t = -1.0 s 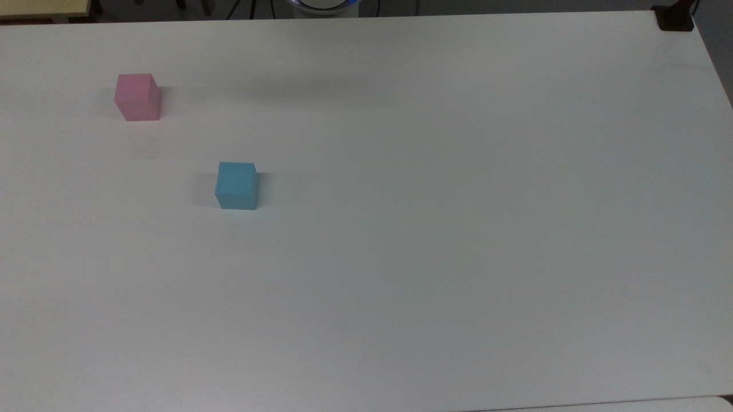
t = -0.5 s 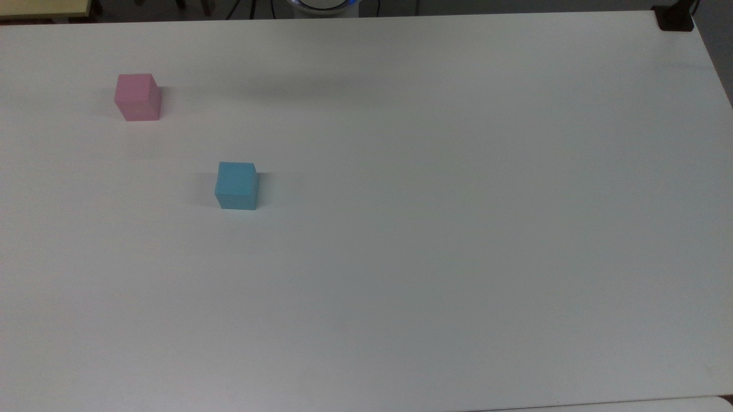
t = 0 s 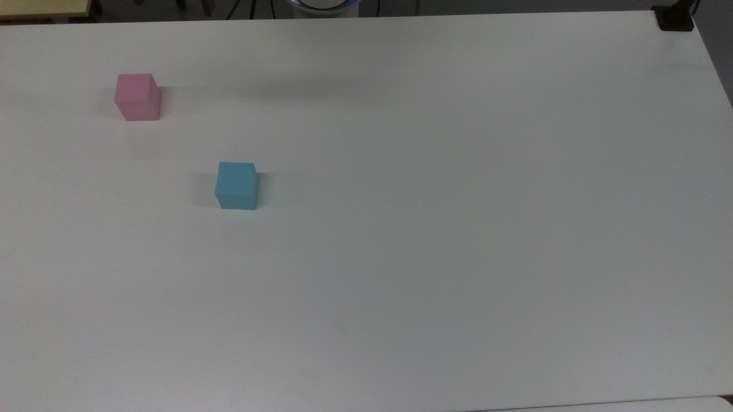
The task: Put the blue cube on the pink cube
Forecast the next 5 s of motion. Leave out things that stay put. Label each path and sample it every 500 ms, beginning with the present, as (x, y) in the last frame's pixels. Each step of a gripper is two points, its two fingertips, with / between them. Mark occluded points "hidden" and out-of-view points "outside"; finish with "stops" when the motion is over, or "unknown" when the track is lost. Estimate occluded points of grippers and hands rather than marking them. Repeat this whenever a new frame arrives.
blue cube: (237, 185) (237, 185) (237, 185) (237, 185) (237, 185) (237, 185) (230, 182) (206, 141) (155, 74) (131, 71) (126, 73)
gripper: (144, 2)/(206, 11) (137, 4)/(202, 8) (150, 39)/(212, 41) (171, 111)/(227, 113) (197, 153)/(250, 155) (207, 173)/(258, 176) (216, 184)/(249, 186) (186, 131)/(216, 135) (140, 72)/(171, 73) (116, 69)/(145, 69) (110, 74)/(139, 75)

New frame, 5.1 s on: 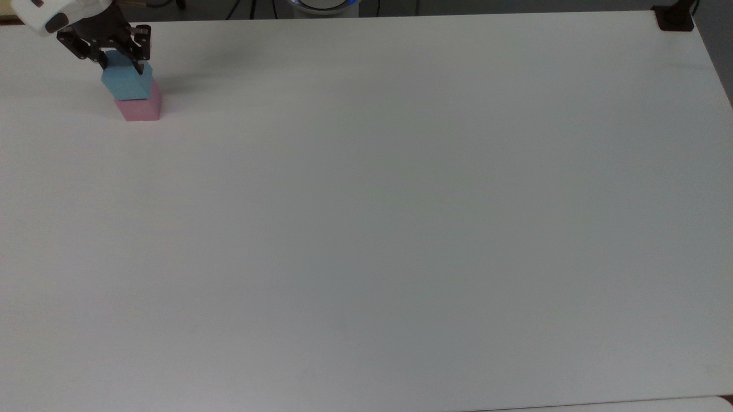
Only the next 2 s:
gripper: (111, 74)/(141, 75) (93, 67)/(144, 69) (78, 12)/(132, 15) outside outside/(213, 5)

